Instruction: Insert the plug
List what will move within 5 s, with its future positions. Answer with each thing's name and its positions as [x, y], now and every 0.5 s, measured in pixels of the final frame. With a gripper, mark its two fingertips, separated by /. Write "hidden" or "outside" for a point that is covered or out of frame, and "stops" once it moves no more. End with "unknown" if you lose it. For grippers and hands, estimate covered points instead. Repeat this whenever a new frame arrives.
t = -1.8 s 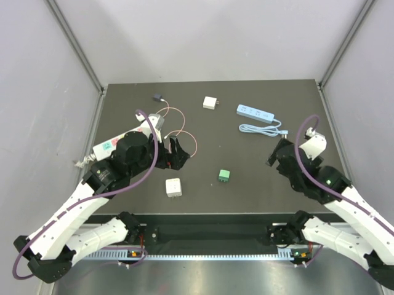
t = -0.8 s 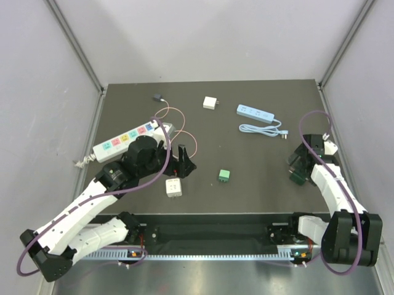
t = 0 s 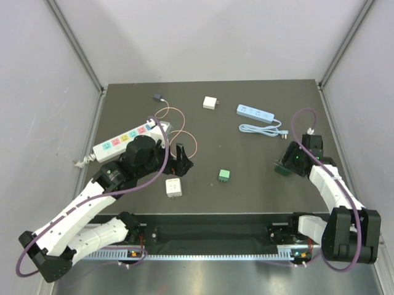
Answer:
dark green cube adapter: [284, 168] [255, 163] [240, 159] [236, 158] [240, 154] [239, 154] [243, 156] [249, 157] [253, 158] [256, 157] [257, 141]
robot's left gripper: [174, 158]/[192, 163] [189, 151]/[203, 165] [216, 141]/[225, 161] [223, 143]/[232, 164] [227, 146]/[234, 164] [229, 147]/[236, 162] [234, 154]/[242, 164] [244, 157]/[247, 164] [251, 162]/[251, 167] [252, 161]/[252, 166] [243, 159]/[245, 166]
robot's right gripper: [281, 163]/[292, 169] [252, 160]/[262, 161] [241, 159]/[248, 159] [239, 157]/[245, 157] [236, 154]/[243, 155] [237, 152]/[244, 153] [243, 159]/[252, 152] [251, 164]/[256, 152] [257, 167]/[257, 155] [257, 164]/[258, 155] [260, 147]/[264, 141]

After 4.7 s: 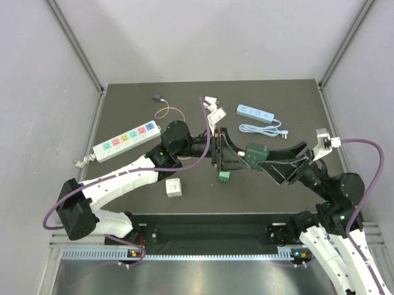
dark green cube adapter: [257, 156] [257, 127] [255, 108] [255, 106] [259, 109] stops
robot's left gripper: [250, 159]/[251, 166] [230, 155]/[236, 163] [184, 146]/[205, 152] [172, 148]/[193, 156] [171, 148]/[192, 156] stops
robot's right gripper: [258, 159]/[260, 151] [261, 129]/[269, 126] [253, 104]/[266, 107] [253, 99]/[264, 103] [259, 105]/[269, 109] [257, 105]/[269, 108] stops

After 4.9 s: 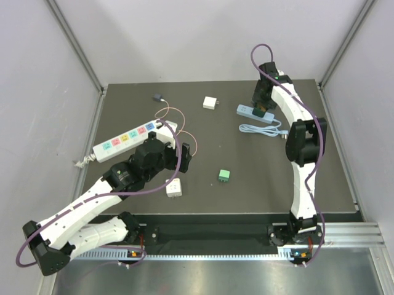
dark green cube adapter: [259, 110] [259, 110] [258, 111] [260, 112] [264, 116] [271, 119] [271, 118] hidden [272, 117] stops
light blue power strip: [255, 114] [255, 114] [255, 114] [257, 115] [261, 118] [267, 122] stops
robot's left gripper: [169, 148]/[190, 156] [169, 148]/[190, 156] [169, 148]/[190, 156] [168, 148]/[190, 156] [167, 152]/[189, 159] [163, 158]/[185, 163] [160, 167]/[182, 168] [171, 180]/[189, 182] [207, 167]/[224, 171] [218, 174]/[233, 179] [221, 174]/[230, 178]
robot's right gripper: [255, 106]/[266, 109] [255, 106]/[266, 109] [253, 108]/[264, 111] [255, 107]/[266, 110] [261, 114]/[272, 116] [266, 117]/[279, 119] [266, 112]/[289, 114] [242, 147]/[264, 147] [260, 137]/[280, 143] [259, 136]/[278, 142] [256, 138]/[273, 143]

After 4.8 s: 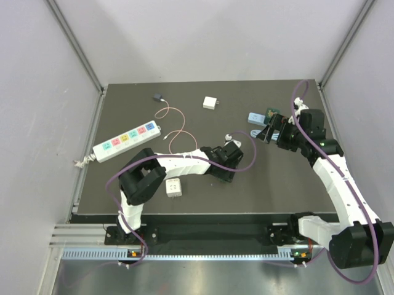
small light green plug: hidden hidden [224, 167] [224, 161] [228, 144] [243, 104] [251, 108] [256, 110] stops
robot's left gripper: [220, 175]/[230, 179] [213, 173]/[222, 178] [217, 166]/[225, 173] [215, 166]/[222, 173] [207, 159]/[223, 175] [201, 162]/[216, 178] [200, 162]/[214, 180] stops
robot's right gripper: [258, 136]/[276, 142] [250, 148]/[259, 151] [221, 163]/[227, 163] [216, 167]/[218, 167] [225, 138]/[227, 138] [245, 103]/[249, 100] [251, 111]/[253, 108] [255, 112]/[256, 109] stops

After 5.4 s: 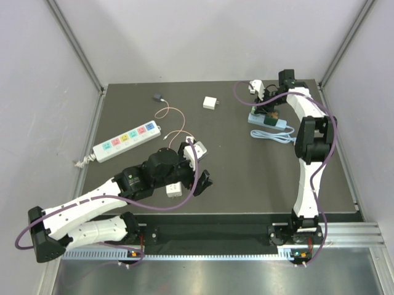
robot's right gripper: [255, 112]/[255, 108] [256, 111]/[256, 107] [256, 114]/[256, 110] [255, 114]/[256, 110] [255, 114]/[256, 110] [256, 115]/[256, 111] [256, 116]/[256, 112] [253, 120]/[254, 111] [254, 118]/[256, 107] [253, 112]/[258, 100] [255, 90]/[255, 90]

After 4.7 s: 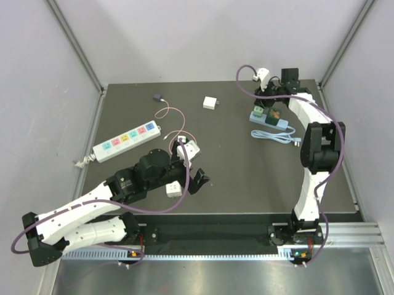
robot's left gripper: [195, 159]/[209, 178] [192, 158]/[207, 177] [192, 158]/[207, 177] [192, 158]/[207, 177] [191, 158]/[207, 176] [185, 153]/[204, 167] [177, 150]/[198, 160] [174, 151]/[196, 159] [167, 152]/[190, 153] [167, 185]/[186, 185] [168, 191]/[184, 191]
robot's right gripper: [254, 104]/[257, 98] [257, 90]/[257, 90] [259, 102]/[259, 102] [257, 108]/[258, 108] [259, 100]/[259, 100] [260, 107]/[260, 107] [261, 105]/[262, 105] [260, 113]/[260, 113] [247, 109]/[267, 108] [229, 145]/[247, 142] [228, 146]/[246, 141]

